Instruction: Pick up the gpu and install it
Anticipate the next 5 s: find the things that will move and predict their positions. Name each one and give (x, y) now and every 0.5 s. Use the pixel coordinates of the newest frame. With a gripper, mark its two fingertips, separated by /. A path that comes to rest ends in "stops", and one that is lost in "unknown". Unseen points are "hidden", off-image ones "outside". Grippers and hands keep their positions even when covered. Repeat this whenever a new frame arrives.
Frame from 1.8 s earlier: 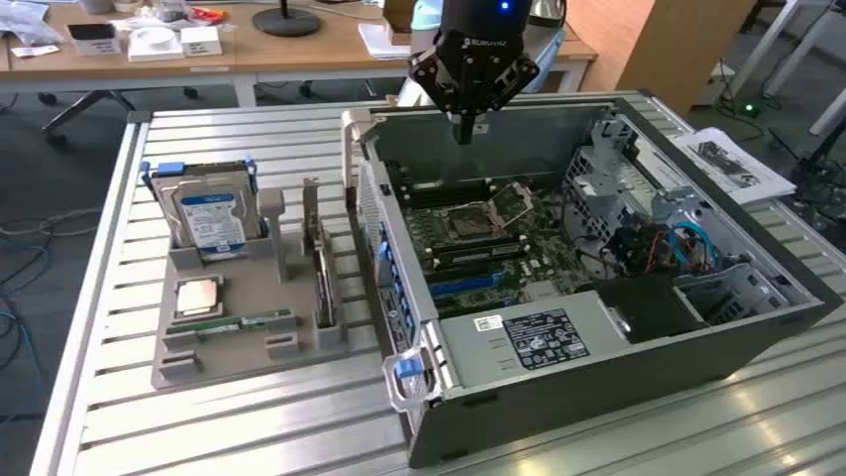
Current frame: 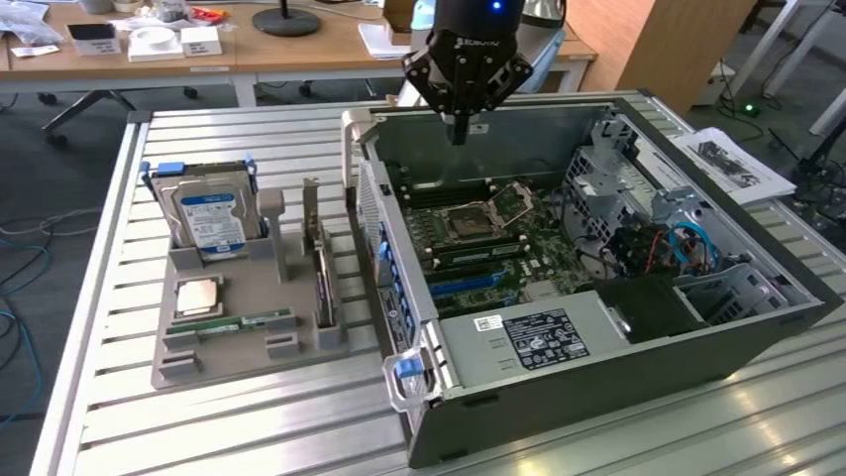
black two-finger gripper: (455, 141)/(463, 141) (445, 142)/(452, 142) (434, 143)/(442, 143) (424, 144)/(432, 144) (414, 145)/(422, 145) (404, 146)/(412, 146) (394, 147)/(402, 147) (385, 149)/(393, 149) (374, 150)/(382, 150) (365, 151)/(373, 151) (361, 151)/(369, 151)

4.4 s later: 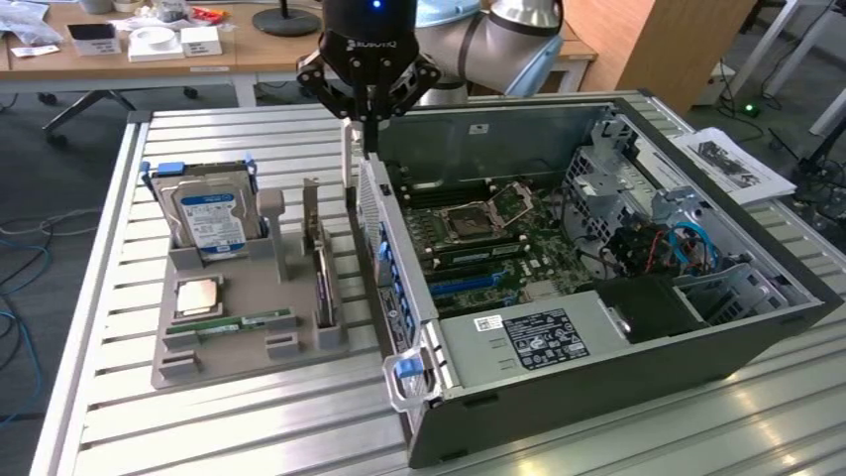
black two-finger gripper: (366, 151)/(374, 151) (362, 151)/(370, 151) (358, 151)/(366, 151) (354, 151)/(362, 151) (351, 151)/(359, 151) (346, 154)/(354, 154) (339, 159)/(346, 159) (332, 162)/(340, 162) (325, 164)/(333, 164) (319, 167)/(326, 167) (314, 171)/(322, 171)

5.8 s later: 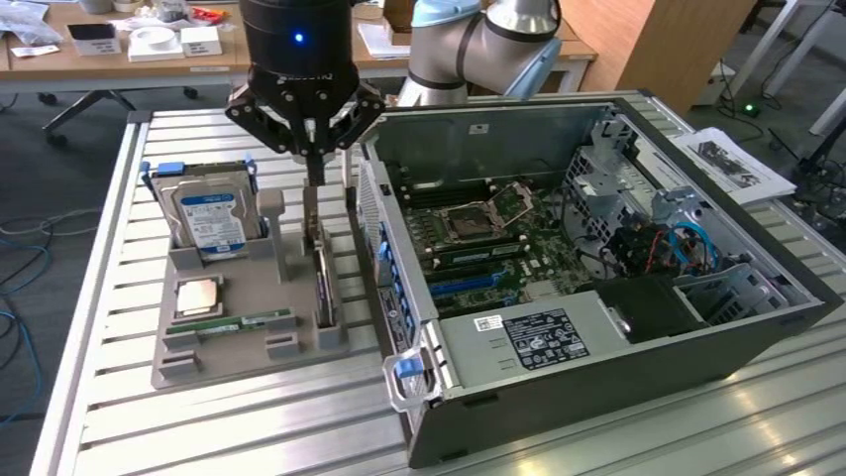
black two-finger gripper: (312, 182)/(321, 182) (306, 188)/(315, 187) (301, 192)/(313, 190) (297, 192)/(314, 190) (294, 192)/(315, 190) (290, 193)/(316, 190) (286, 193)/(319, 190) stops

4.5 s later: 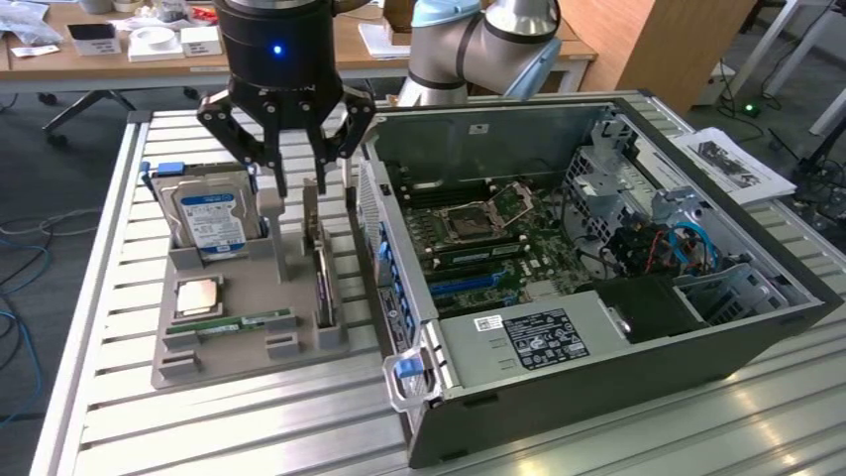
black two-finger gripper: (283, 196)/(322, 192) (283, 198)/(322, 194) (283, 200)/(322, 197) (283, 202)/(322, 199) (284, 203)/(322, 199) (284, 204)/(322, 201) (284, 206)/(322, 203) (284, 208)/(322, 205) stops

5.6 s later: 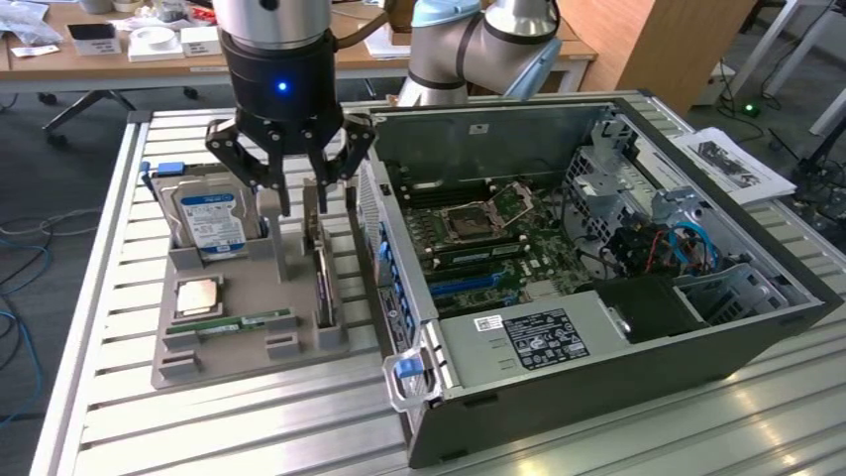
black two-finger gripper: (286, 214)/(324, 212) (287, 219)/(324, 216) (287, 224)/(324, 221) (288, 229)/(324, 225) (289, 233)/(324, 229) (290, 237)/(325, 233) (291, 242)/(325, 238) (291, 243)/(325, 239) (290, 243)/(326, 239) (285, 243)/(330, 239) (283, 247)/(332, 243)

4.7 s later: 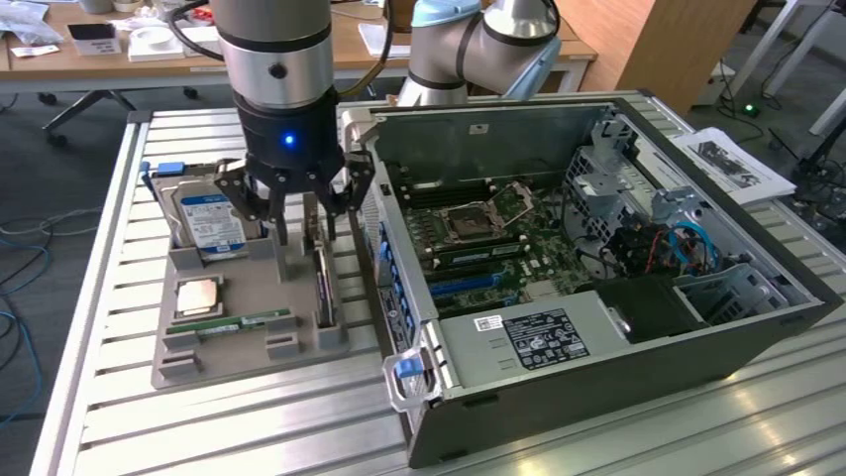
black two-finger gripper: (283, 243)/(332, 239) (284, 249)/(333, 245) (286, 255)/(333, 250) (287, 256)/(334, 251) (289, 259)/(335, 254) (290, 263)/(336, 258) (290, 265)/(337, 260) (291, 269)/(337, 263) (292, 273)/(337, 267) stops

